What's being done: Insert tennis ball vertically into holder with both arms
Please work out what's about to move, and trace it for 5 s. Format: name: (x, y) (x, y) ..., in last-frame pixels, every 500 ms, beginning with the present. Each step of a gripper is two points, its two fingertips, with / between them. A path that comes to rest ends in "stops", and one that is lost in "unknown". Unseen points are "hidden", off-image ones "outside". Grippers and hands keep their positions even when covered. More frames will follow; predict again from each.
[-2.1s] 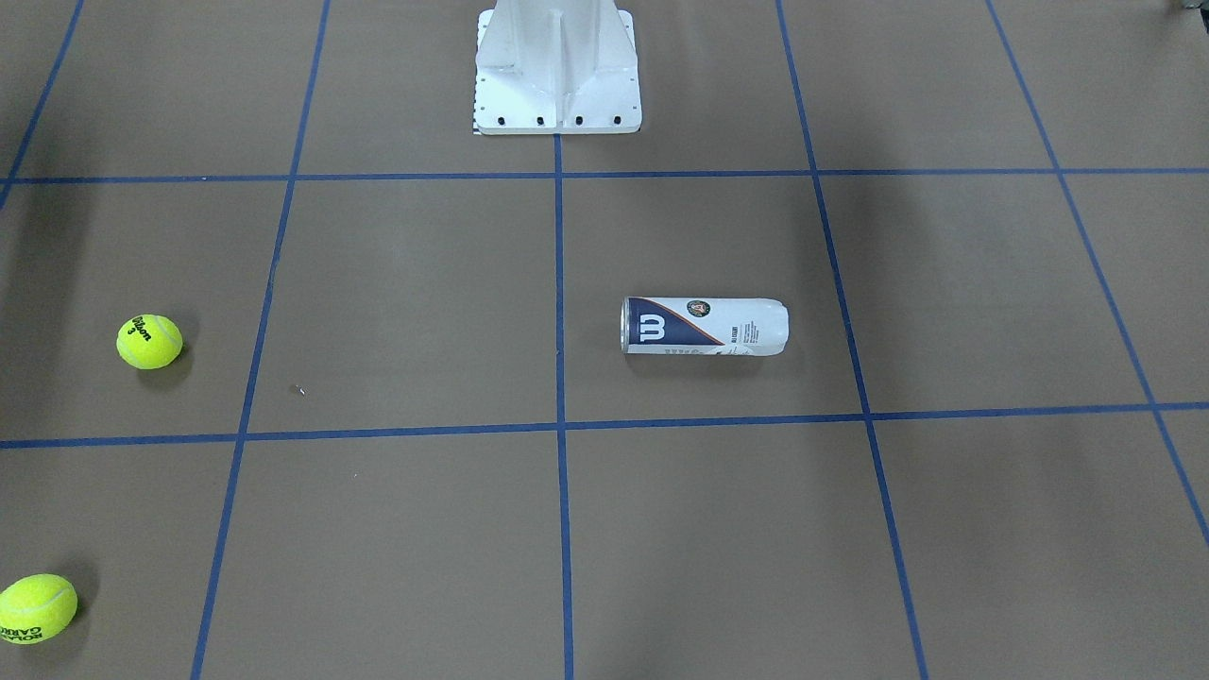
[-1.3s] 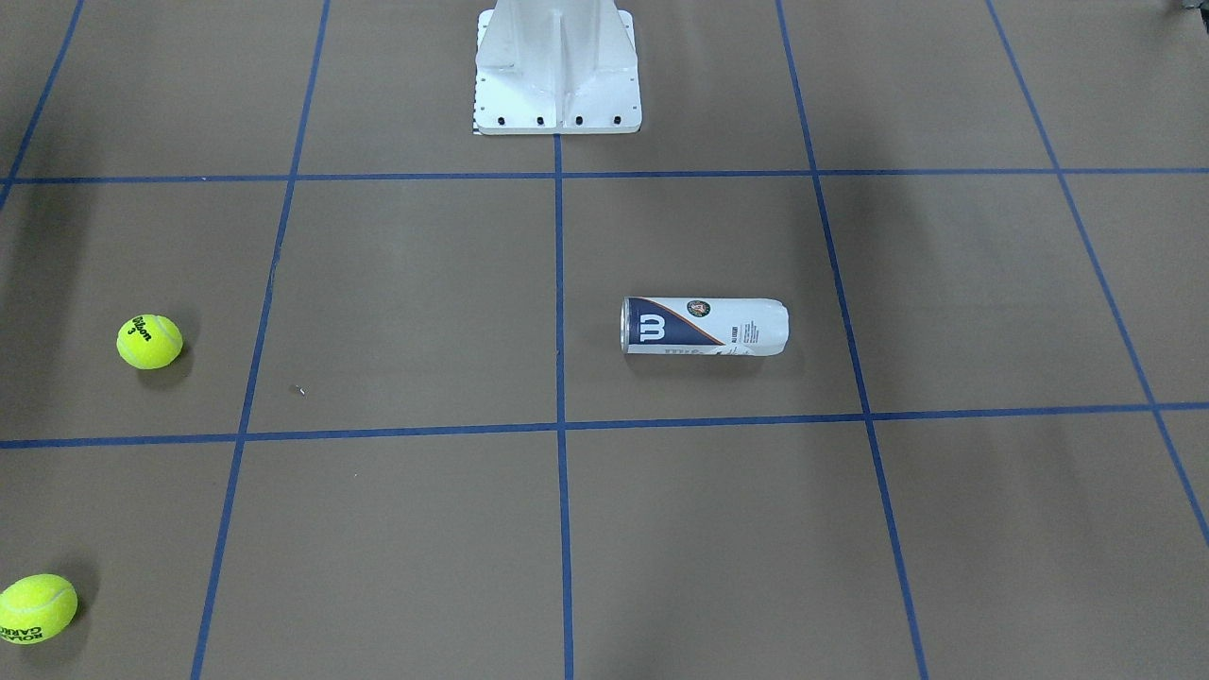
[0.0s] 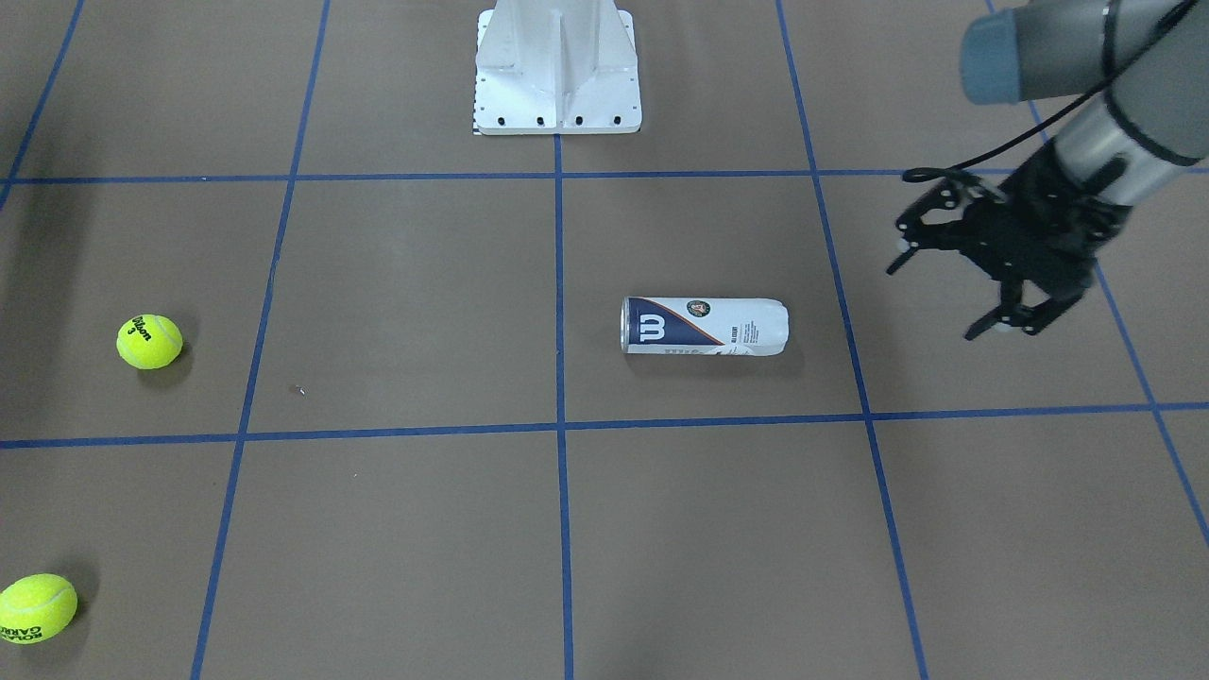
robot's left gripper: (961, 330)/(889, 270) (760, 334)/(716, 268) (675, 349)/(650, 281) (640, 346)/(628, 283) (628, 349)/(621, 289) (627, 356)/(624, 297) stops

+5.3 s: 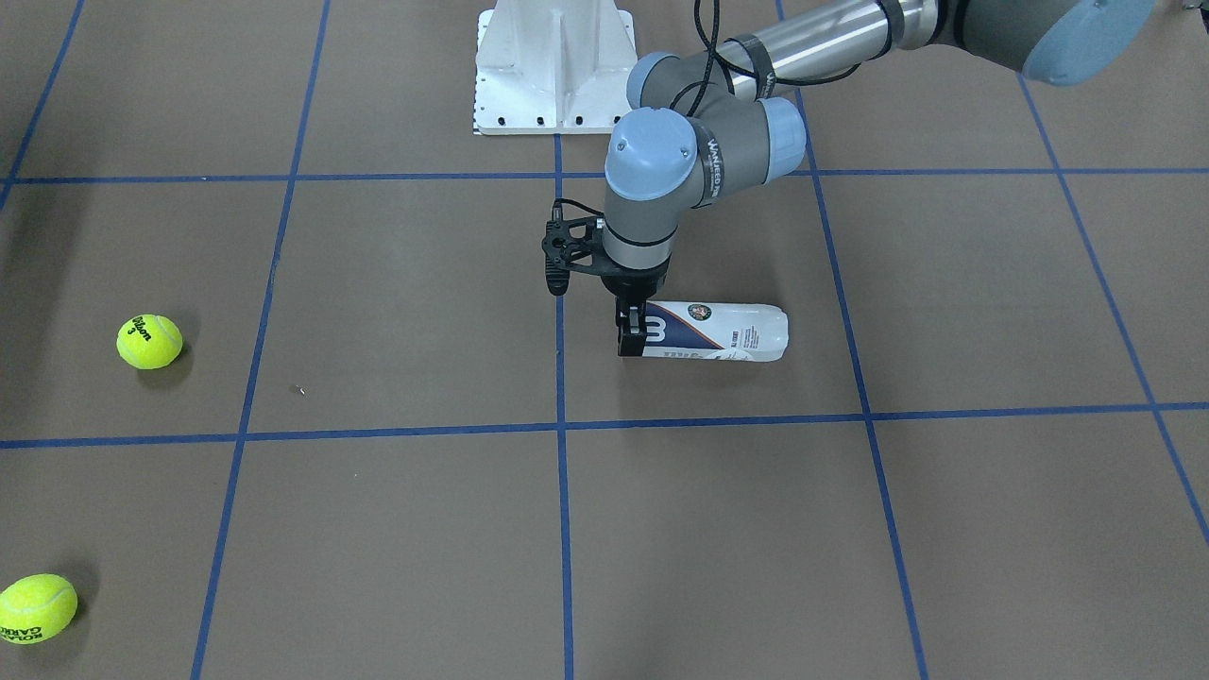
white and blue tennis ball can: (705, 331) (696, 329) (619, 318) (533, 307) (542, 331) (557, 351) (571, 351) (585, 351) (597, 350) (595, 345) (594, 340)
robot's left gripper: (626, 352)/(624, 306) (618, 349)/(612, 303) (553, 331)/(529, 284) (511, 310)/(467, 258) (545, 346)/(494, 293) (593, 364)/(539, 313) (622, 367)/(571, 315) (621, 353)/(572, 303) (630, 353)/(581, 304) (629, 346)/(581, 298) (625, 340)/(577, 291)

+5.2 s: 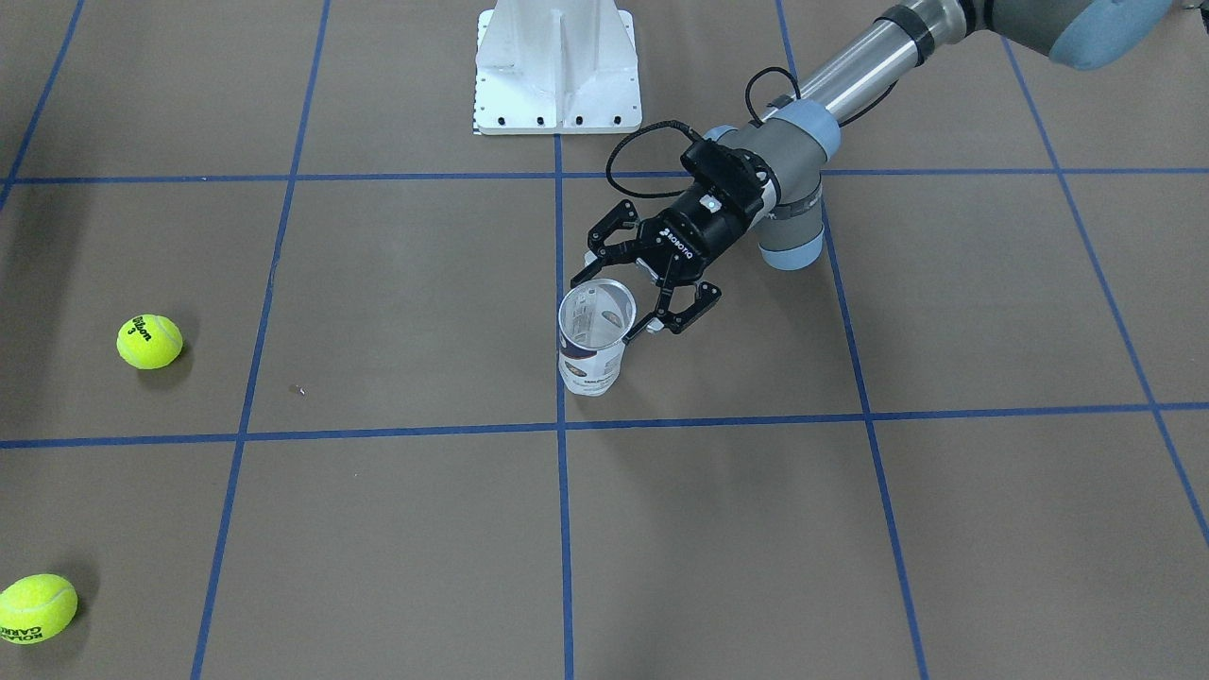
robot's left gripper: (624, 337)/(576, 289) (621, 336)/(575, 288) (619, 335)/(573, 287) (618, 334)/(571, 284) (624, 335)/(570, 279) (621, 331)/(564, 271) (609, 313)/(550, 248) (659, 290)/(602, 223) (739, 297)/(682, 233) (769, 309)/(711, 249) (780, 314)/(722, 255)
robot's right gripper: outside outside outside outside outside outside outside outside outside outside (64, 301)/outside

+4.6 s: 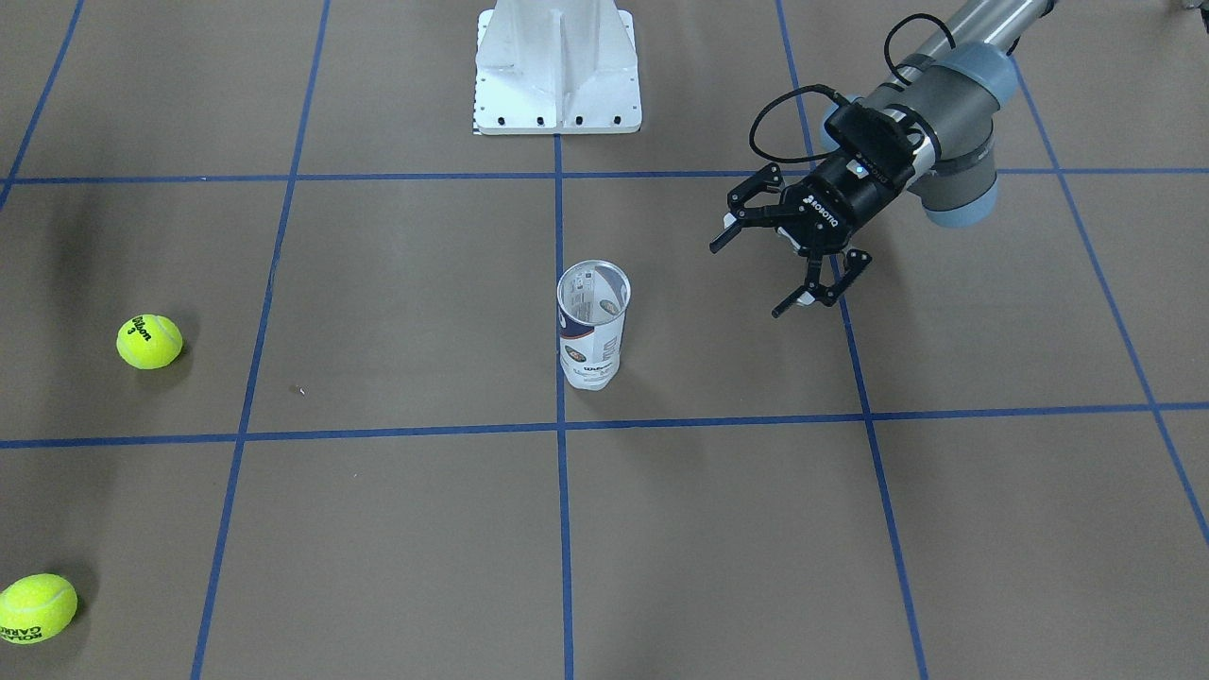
yellow tennis ball: (149, 342) (149, 342) (149, 342) (149, 342) (149, 342) (149, 342) (148, 343) (148, 345) (141, 352) (129, 364) (116, 377)
robot's left gripper: (772, 311)/(714, 251) (780, 315)/(722, 256) (783, 321)/(725, 263) (786, 326)/(728, 270) (786, 327)/(729, 270) (788, 327)/(730, 271) (788, 327)/(730, 271) (787, 328)/(730, 272) (783, 340)/(727, 286) (756, 349)/(705, 298) (718, 338)/(672, 288)
robot's right gripper: outside (79, 301)/(6, 309) (134, 309)/(60, 319) (162, 322)/(89, 333) (177, 331)/(106, 343) (182, 338)/(111, 349) (185, 338)/(118, 350) (185, 343)/(135, 353) (154, 354)/(103, 366) (146, 369)/(92, 383) (143, 373)/(89, 388)

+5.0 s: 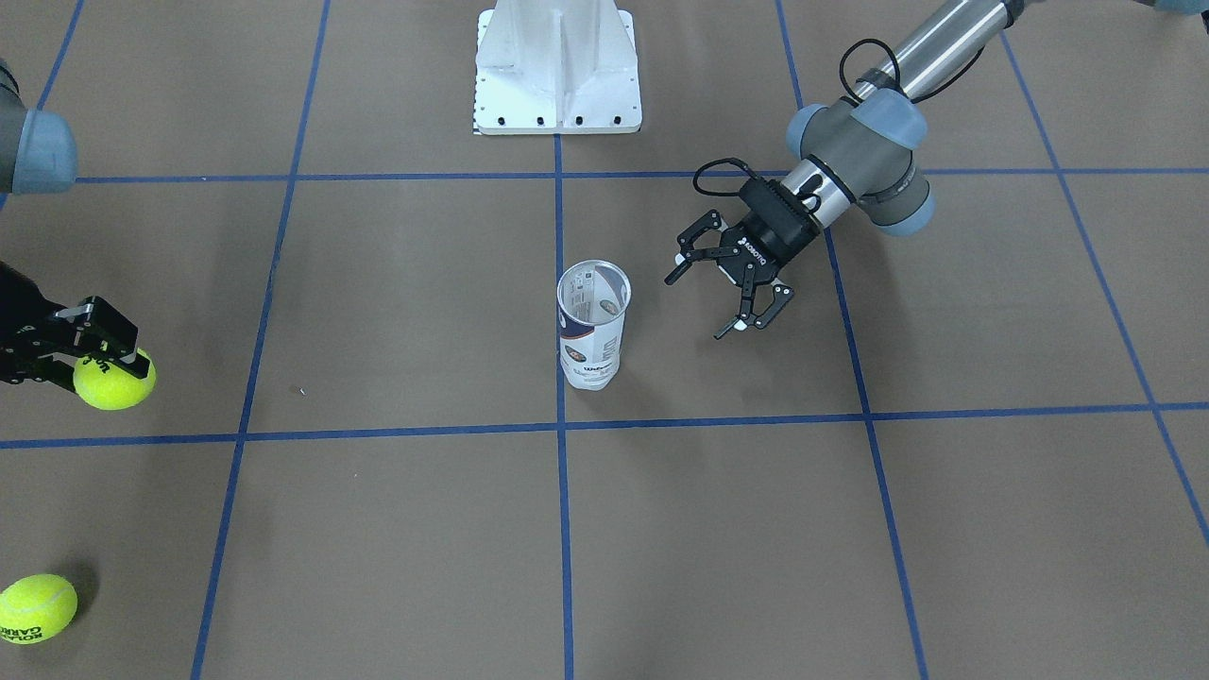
yellow tennis ball: (115, 378) (117, 378) (119, 379) (121, 380) (121, 380) (123, 378) (132, 373) (140, 369) (159, 360) (221, 337) (283, 314)
robot's left gripper: (716, 338)/(670, 287) (672, 340)/(629, 289) (643, 350)/(601, 297) (637, 357)/(595, 305) (626, 360)/(583, 309) (613, 362)/(570, 310) (616, 371)/(570, 321) stops
robot's right gripper: (144, 373)/(89, 388) (147, 375)/(92, 390) (149, 375)/(94, 390) (150, 374)/(95, 389) (150, 374)/(95, 389) (150, 374)/(96, 389) (152, 371)/(97, 387) (159, 366)/(105, 383) (180, 358)/(126, 377) (216, 343)/(164, 364) (295, 310)/(243, 331)

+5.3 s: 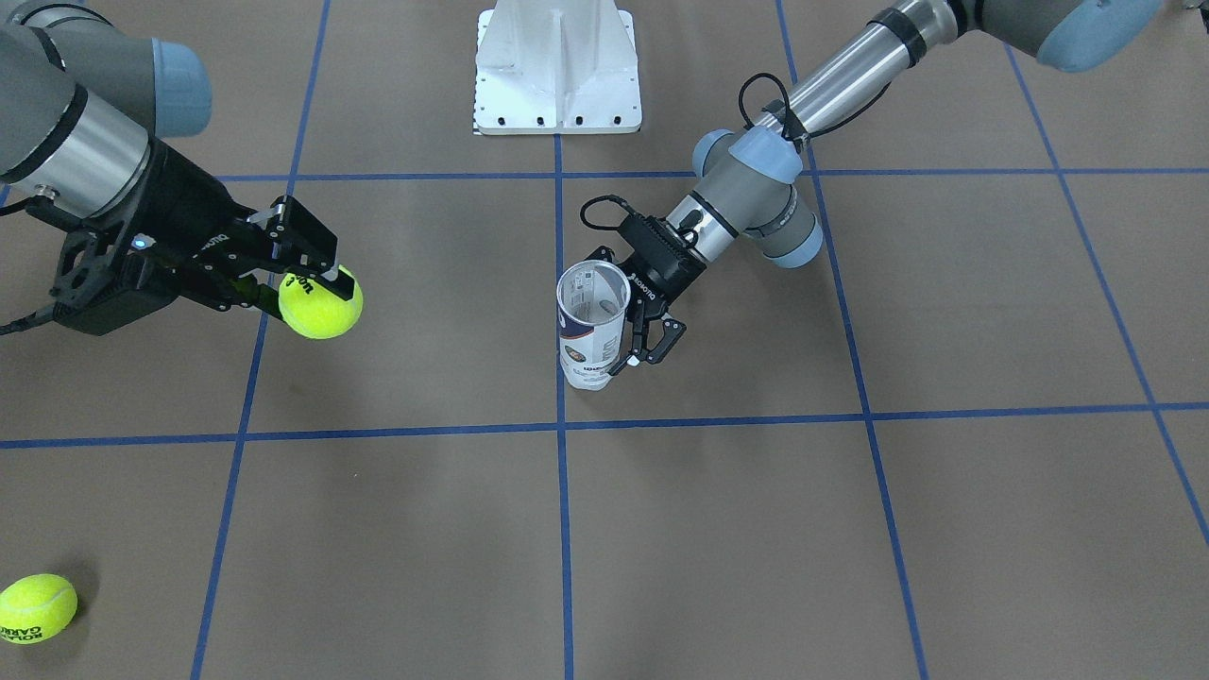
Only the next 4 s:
yellow tennis ball: (321, 300) (439, 278) (552, 257) (573, 270) (578, 276) (574, 278) (571, 281) (572, 287) (574, 292)
robot's right gripper: (350, 296)/(298, 316) (485, 266)/(430, 288) (584, 253)/(526, 276) (611, 268)/(554, 288) (610, 274)/(554, 293) (606, 276)/(550, 295) (602, 278)/(546, 297) (596, 281)/(541, 299) (615, 269)/(543, 292)

